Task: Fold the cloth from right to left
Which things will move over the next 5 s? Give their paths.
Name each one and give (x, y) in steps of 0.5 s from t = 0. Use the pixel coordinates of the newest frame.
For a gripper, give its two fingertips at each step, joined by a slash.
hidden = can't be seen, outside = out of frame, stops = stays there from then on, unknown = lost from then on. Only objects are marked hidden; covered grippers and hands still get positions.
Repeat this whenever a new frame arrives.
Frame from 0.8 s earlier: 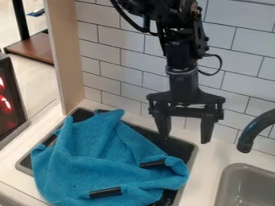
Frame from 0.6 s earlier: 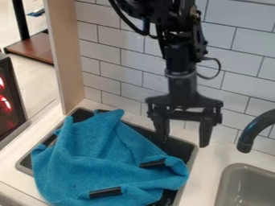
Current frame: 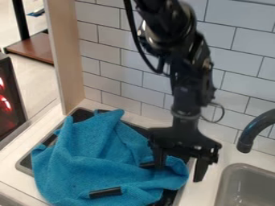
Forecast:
blue cloth: (103, 163) (103, 163) (103, 162) (102, 162) (98, 160) (89, 156) (83, 153) (81, 151) (80, 150) (82, 150) (84, 151)
black robot gripper: (159, 169)/(197, 181) (162, 186)/(197, 199) (168, 179)/(192, 188) (174, 173)/(188, 177) (162, 156)/(170, 157) (124, 129)/(131, 127) (89, 120)/(96, 118) (79, 133)/(84, 131) (73, 135)/(83, 134) (66, 136)/(89, 133) (64, 129)/(92, 126)

